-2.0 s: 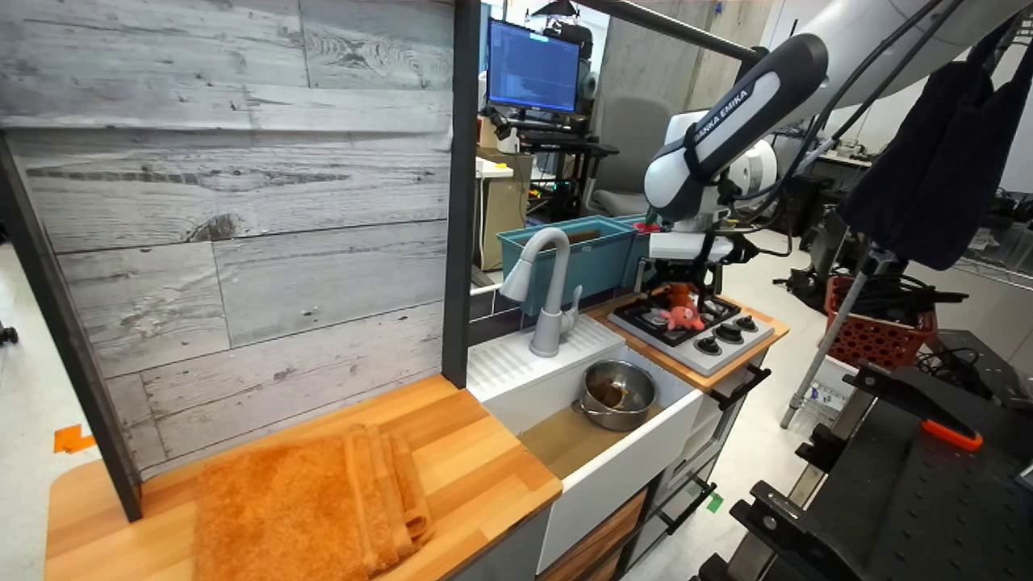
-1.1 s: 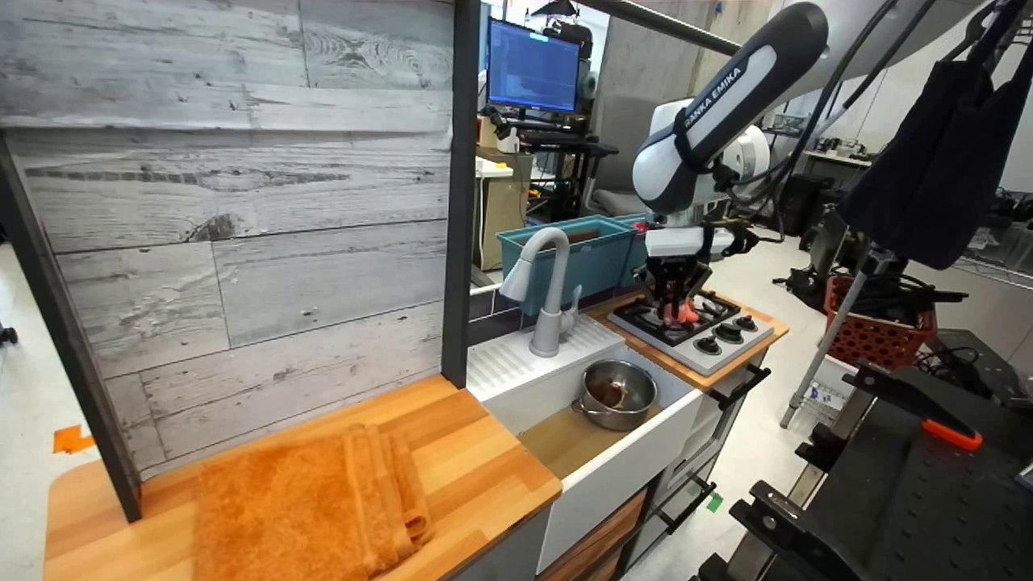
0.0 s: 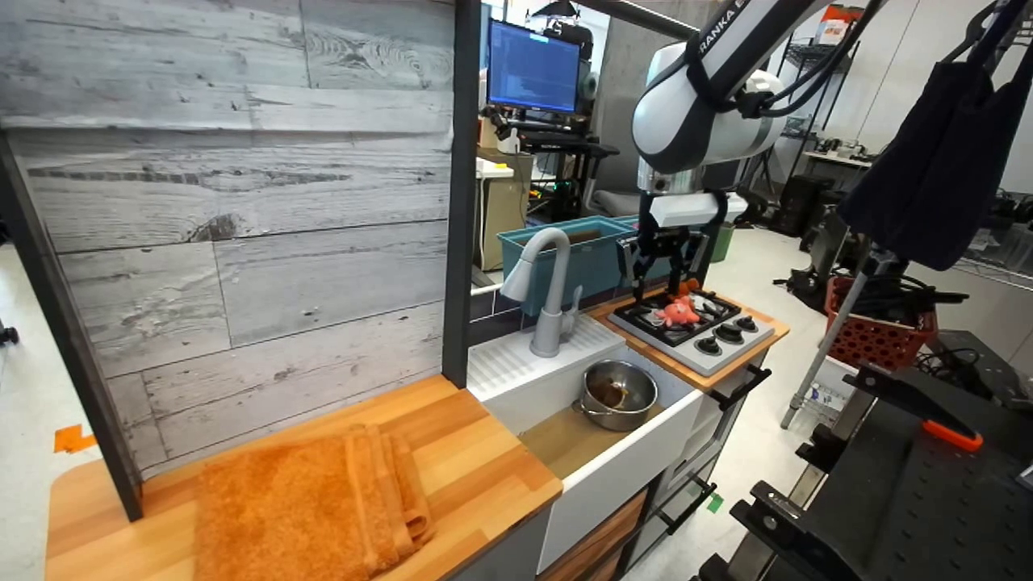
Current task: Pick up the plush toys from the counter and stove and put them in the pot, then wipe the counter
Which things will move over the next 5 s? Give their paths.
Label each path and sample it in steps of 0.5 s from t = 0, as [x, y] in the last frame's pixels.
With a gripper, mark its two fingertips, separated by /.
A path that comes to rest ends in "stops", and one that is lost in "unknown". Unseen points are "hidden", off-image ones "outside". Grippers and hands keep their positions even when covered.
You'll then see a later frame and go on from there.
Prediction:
pink plush toy: [681, 315] [681, 315] [681, 315] [681, 315] [675, 315] [658, 312] [618, 302] [610, 337] [627, 364] [637, 378] [636, 392]
gripper: [672, 293]/[640, 298] [712, 291]/[662, 294] [713, 312]/[664, 314] [691, 297]/[645, 295] [686, 316]/[646, 314] [664, 313]/[651, 312] [615, 302]/[610, 302] [602, 335]/[598, 335] [629, 363]/[624, 365] [645, 351]/[623, 359] [675, 310]/[634, 324]

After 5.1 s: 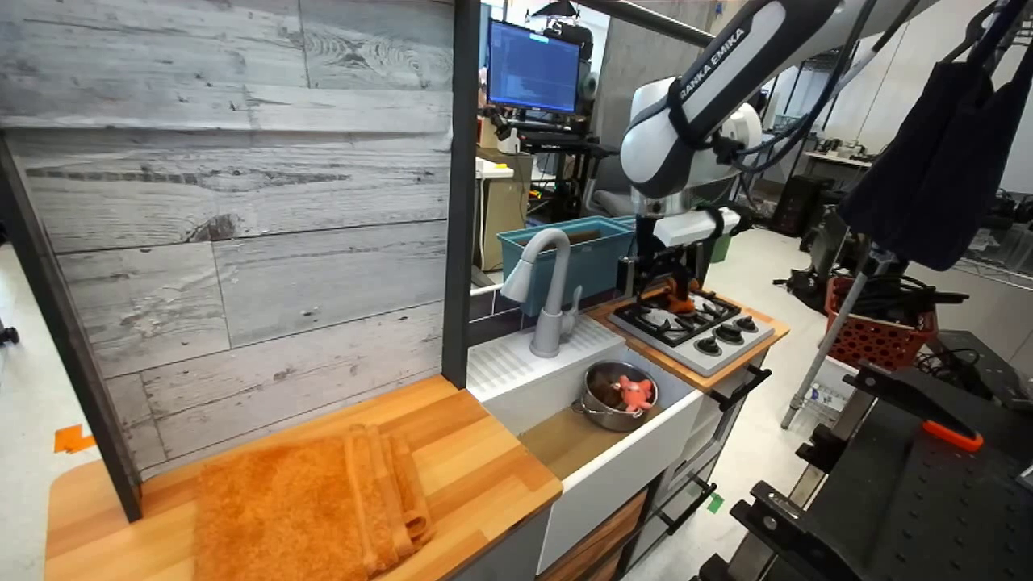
orange-brown plush toy: [681, 295] [681, 295] [681, 295] [681, 295] [677, 292] [668, 285] [659, 278] [653, 282] [649, 317] [640, 354] [627, 374]
gripper: [681, 299]/[640, 313] [734, 253]/[689, 263] [726, 258]/[682, 266] [724, 284]/[680, 292] [708, 288]/[670, 292] [684, 292]/[670, 292] [659, 278]/[655, 278] [648, 267]/[644, 268] [652, 322]/[648, 324] [632, 348]/[628, 350] [635, 349]/[618, 359]

